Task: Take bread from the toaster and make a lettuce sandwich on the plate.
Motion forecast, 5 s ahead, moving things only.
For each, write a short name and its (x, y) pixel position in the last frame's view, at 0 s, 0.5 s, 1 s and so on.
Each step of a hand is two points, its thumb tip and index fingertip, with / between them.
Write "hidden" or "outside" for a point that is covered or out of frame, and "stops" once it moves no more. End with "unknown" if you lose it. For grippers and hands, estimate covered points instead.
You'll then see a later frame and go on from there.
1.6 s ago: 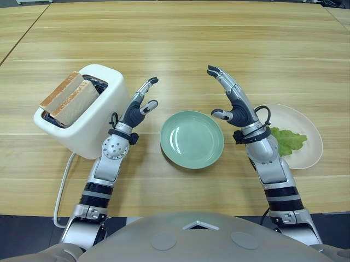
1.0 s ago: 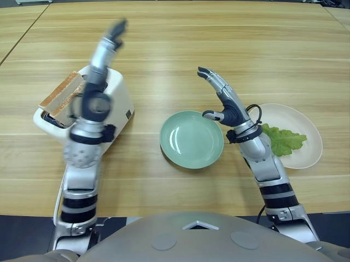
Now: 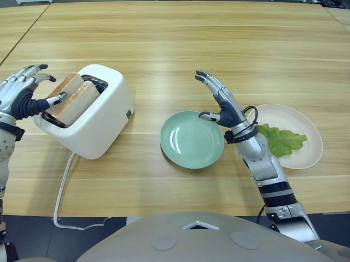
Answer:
bread slice: (68, 100) (81, 82) (93, 64) (115, 68) (151, 105) (187, 143) (187, 143) (186, 144) (186, 144) (186, 145) (189, 150)
bread slice: (79, 108) (79, 108) (78, 108) (81, 109) (86, 111) (92, 112) (89, 111) (85, 110) stops
green lettuce leaf: (280, 141) (279, 141) (277, 141) (277, 142) (277, 142) (277, 142) (250, 137) (223, 132) (194, 130) (189, 120) (191, 149)
green plate: (192, 140) (192, 140) (192, 140) (191, 141) (189, 143) (186, 145) (186, 145) (186, 145) (186, 145) (187, 146) (188, 151)
left robot hand: (65, 94)/(55, 80) (72, 77)/(63, 60) (79, 59)/(71, 40) (99, 60)/(93, 42) (140, 89)/(137, 77) (181, 118)/(180, 112) (149, 85)/(152, 78) (117, 51)/(125, 43) (76, 38)/(80, 28) (70, 34)/(73, 26) (64, 36)/(65, 26)
right robot hand: (200, 115)/(195, 77) (213, 112)/(214, 74) (227, 109)/(232, 72) (242, 113)/(249, 80) (259, 126)/(262, 105) (276, 140)/(275, 130) (252, 136)/(249, 125) (227, 132)/(223, 120) (197, 131)/(192, 120) (195, 122)/(190, 111) (194, 154)/(188, 144)

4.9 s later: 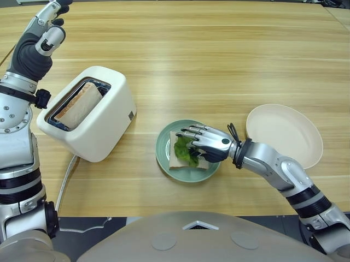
white toaster: (87, 114) (87, 114) (87, 114) (89, 112) (93, 110) stops
bread slice: (189, 150) (188, 151) (188, 151) (188, 152) (188, 152) (188, 152) (188, 152) (188, 149) (188, 146) (188, 143) (187, 141)
bread slice: (83, 110) (85, 108) (86, 107) (107, 102) (157, 94) (183, 123) (191, 142) (192, 142) (192, 139) (192, 135) (192, 133)
green lettuce leaf: (190, 149) (192, 148) (193, 146) (194, 146) (194, 146) (194, 146) (195, 146) (194, 144) (194, 141) (194, 139) (194, 137)
green plate: (188, 151) (188, 152) (188, 152) (188, 152) (188, 152) (188, 152) (188, 152) (188, 151) (188, 148) (189, 146) (188, 143)
left robot hand: (61, 31)/(63, 21) (73, 57)/(72, 45) (84, 83)/(82, 70) (107, 93)/(103, 80) (147, 81)/(143, 69) (182, 107)/(177, 98) (194, 126)/(189, 116) (195, 127)/(191, 118) (196, 103)/(194, 94) (186, 90)/(187, 80) (161, 181)/(167, 177)
right robot hand: (193, 154)/(188, 146) (196, 153)/(187, 133) (198, 151)/(187, 120) (207, 141)/(196, 102) (225, 115)/(220, 78) (229, 107)/(227, 71) (235, 110)/(220, 70) (221, 144)/(199, 109) (204, 176)/(180, 148) (206, 171)/(188, 153) (210, 181)/(202, 177)

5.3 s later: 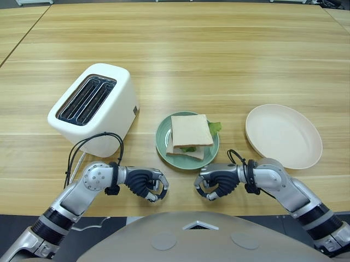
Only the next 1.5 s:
bread slice: (186, 139) (183, 121) (184, 117) (184, 117)
bread slice: (191, 131) (188, 113) (189, 109) (189, 109)
green lettuce leaf: (193, 135) (190, 117) (191, 114) (191, 114)
green plate: (187, 140) (184, 122) (186, 117) (186, 117)
left robot hand: (157, 199)/(161, 196) (167, 152)/(170, 149) (141, 124)/(164, 90) (144, 114)/(148, 72)
right robot hand: (208, 198)/(203, 195) (199, 166)/(195, 163) (213, 147)/(186, 120) (237, 97)/(244, 41)

